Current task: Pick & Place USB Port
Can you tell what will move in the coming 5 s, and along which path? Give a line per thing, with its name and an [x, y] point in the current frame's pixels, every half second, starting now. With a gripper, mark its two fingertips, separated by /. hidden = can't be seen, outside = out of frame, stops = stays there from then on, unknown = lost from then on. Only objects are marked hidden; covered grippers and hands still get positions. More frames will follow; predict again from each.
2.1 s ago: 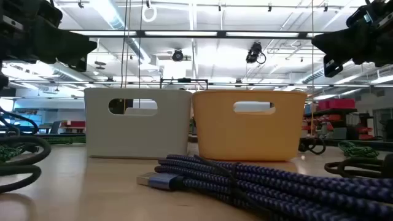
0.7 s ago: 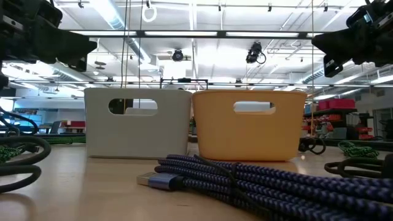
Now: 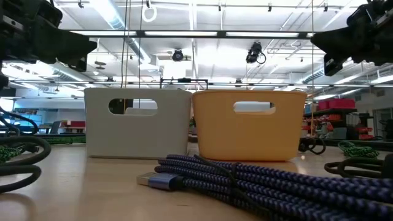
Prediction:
blue braided USB cable: [293, 145] [293, 145] [293, 145] [293, 145] [293, 145] [293, 145] [291, 136] [279, 90] [253, 33] [239, 20] [245, 60]
robot's left gripper: [95, 47]/[87, 41] [95, 46]/[87, 41] [96, 38]/[88, 33] [98, 37]/[91, 32] [98, 37]/[91, 31] [98, 37]/[91, 31] [98, 37]/[91, 31] [98, 37]/[91, 31] [98, 36]/[91, 30] [98, 34]/[90, 26] [97, 33]/[89, 25]
robot's right gripper: [311, 38]/[309, 41] [302, 47]/[302, 49] [287, 66]/[288, 68] [282, 120]/[290, 120] [284, 136]/[298, 135] [280, 147]/[293, 145] [285, 149]/[286, 149] [259, 102]/[260, 102] [253, 31]/[253, 32] [241, 18]/[242, 19] [236, 69]/[237, 70]

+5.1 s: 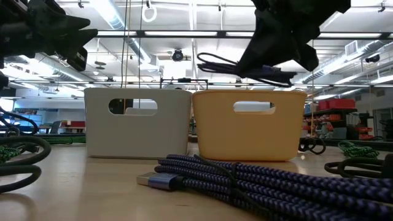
green braided USB cable: [358, 150] [358, 150] [358, 150] [358, 150] [358, 150] [348, 150] [337, 150] [336, 150] [336, 150] [340, 150] [348, 149]
robot's right gripper: [238, 73]/[239, 74] [234, 78]/[243, 86] [245, 71]/[253, 77] [328, 93]/[335, 94] [361, 137]/[384, 133] [348, 151]/[375, 150] [341, 152]/[363, 151] [313, 130]/[335, 135] [321, 135]/[343, 137] [323, 146]/[346, 149] [334, 156]/[348, 158]

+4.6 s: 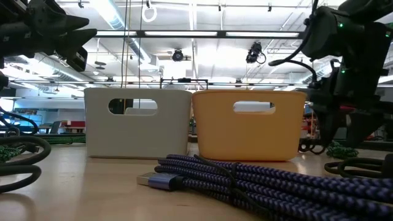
green braided USB cable: [341, 150] [350, 149] [326, 94] [274, 65] hidden hidden hidden hidden hidden hidden hidden
robot's right gripper: [323, 148]/[347, 152] [341, 157]/[346, 158] [311, 115]/[312, 115] [240, 50]/[241, 51] [231, 88]/[232, 89] [225, 83]/[234, 95] [262, 81]/[270, 91] [300, 112]/[309, 117] [300, 130]/[314, 133] [294, 145]/[309, 146] [308, 151]/[309, 151]

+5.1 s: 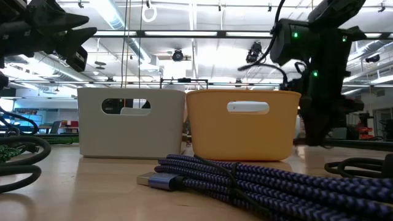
black coiled cable: [312, 141] hidden hidden hidden hidden hidden hidden [141, 36] [128, 70] hidden hidden
robot's left gripper: [96, 31]/[88, 21] [97, 18]/[89, 8] outside outside outside outside outside [172, 7]/[172, 1] [143, 63]/[144, 58] [143, 81]/[147, 69] [135, 88]/[140, 85]
robot's right gripper: [309, 144]/[310, 144] [259, 34]/[259, 35] outside outside outside outside outside outside outside outside outside/[216, 2]

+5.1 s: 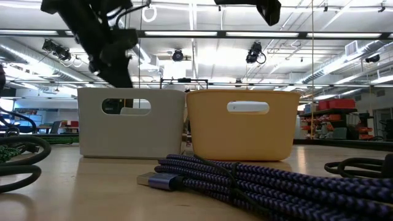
black coiled cable: hidden hidden hidden hidden hidden hidden hidden hidden [118, 56] [138, 77] hidden
robot's left gripper: [127, 93]/[132, 93] [113, 102]/[118, 105] [116, 115]/[118, 119] [120, 127]/[114, 131] [127, 132]/[119, 136] [129, 140]/[124, 143] [124, 133]/[124, 133] [122, 94]/[122, 94] [119, 62]/[119, 62] [140, 82]/[137, 83] [145, 75]/[137, 81]
robot's right gripper: outside/[216, 2] outside/[216, 3] outside/[212, 9] [208, 5]/[211, 14] [208, 11]/[212, 19] [209, 13]/[212, 21] [210, 16]/[213, 24] [214, 28]/[217, 34] stops

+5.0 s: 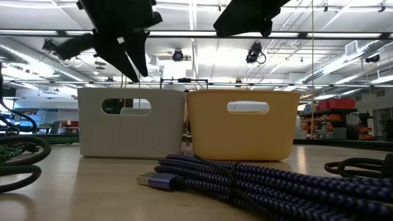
green braided USB cable: [64, 141] [64, 141] [64, 141] [64, 141] [64, 141] [66, 140] [66, 140] [66, 140] [65, 140] [75, 126] [124, 41]
robot's left gripper: [145, 75]/[137, 81] [113, 65]/[112, 67] [61, 96]/[65, 96] [59, 115]/[62, 116] [58, 132]/[63, 132] [59, 142]/[65, 142] [76, 123]/[80, 123] [62, 131]/[67, 131] [61, 143]/[67, 144] [73, 134]/[73, 134] [135, 38]/[135, 37]

